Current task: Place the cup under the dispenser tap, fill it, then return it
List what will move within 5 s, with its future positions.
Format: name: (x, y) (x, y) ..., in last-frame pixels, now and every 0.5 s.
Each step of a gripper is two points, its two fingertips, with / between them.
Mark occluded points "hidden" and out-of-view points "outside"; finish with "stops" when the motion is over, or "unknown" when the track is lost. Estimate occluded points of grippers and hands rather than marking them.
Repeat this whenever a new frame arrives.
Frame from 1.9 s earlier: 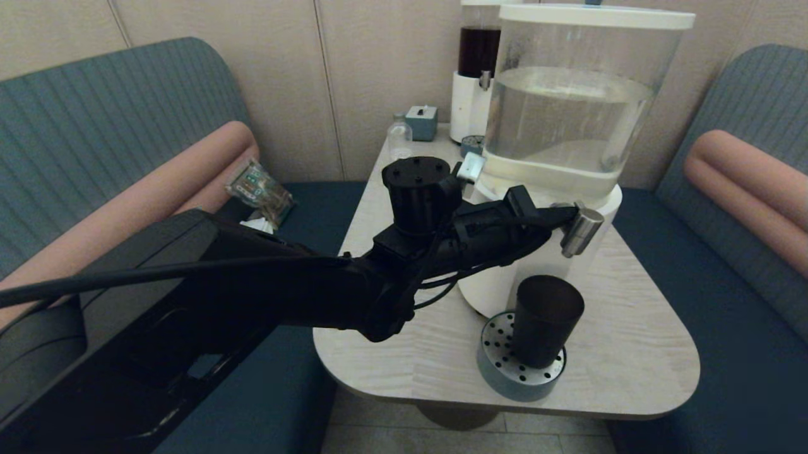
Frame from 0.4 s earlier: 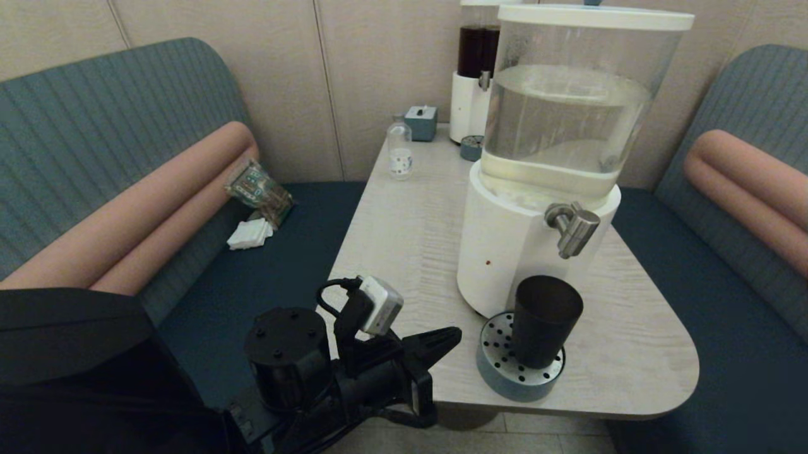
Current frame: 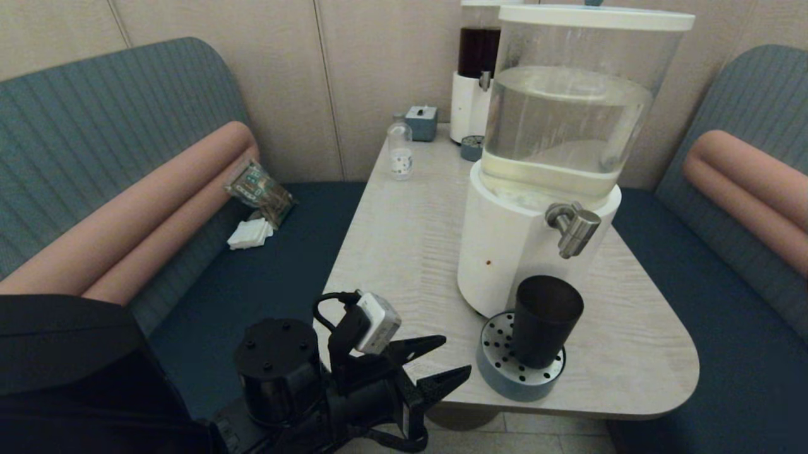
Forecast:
black plastic cup: (545, 322) (545, 322) (545, 322) (546, 319) (547, 315) (547, 315) (547, 315) (547, 315) (547, 316) (537, 313) (507, 303)
robot's left gripper: (444, 337)/(468, 362) (472, 312)/(510, 359) (482, 306)/(525, 355) (491, 295)/(536, 343) (494, 295)/(539, 344) (495, 297)/(539, 345) (505, 302)/(550, 354) (510, 298)/(556, 350) (518, 297)/(562, 345) (529, 310)/(556, 340) (527, 311)/(555, 342)

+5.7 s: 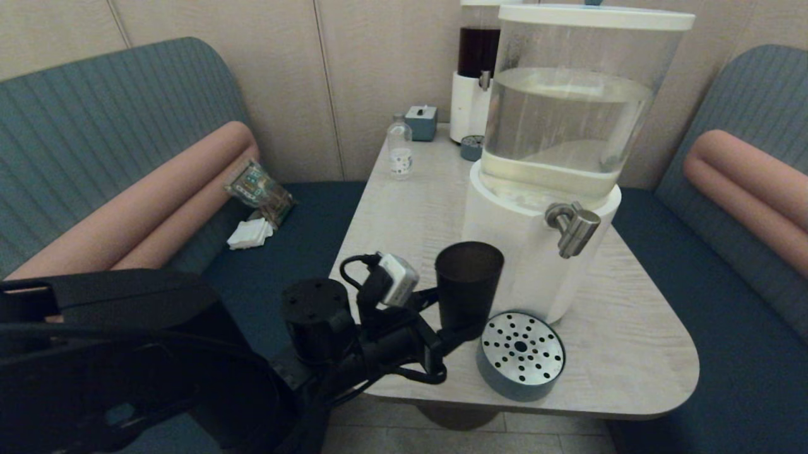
black plastic cup: (467, 289) (364, 238) (351, 235) (360, 243) (361, 249) stops
robot's left gripper: (452, 287)/(480, 313) (345, 235)/(369, 249) (343, 230)/(365, 241) (353, 245)/(374, 255) (354, 252)/(377, 264) (350, 247)/(382, 263) (331, 260)/(364, 278) (266, 232)/(267, 233) outside outside outside

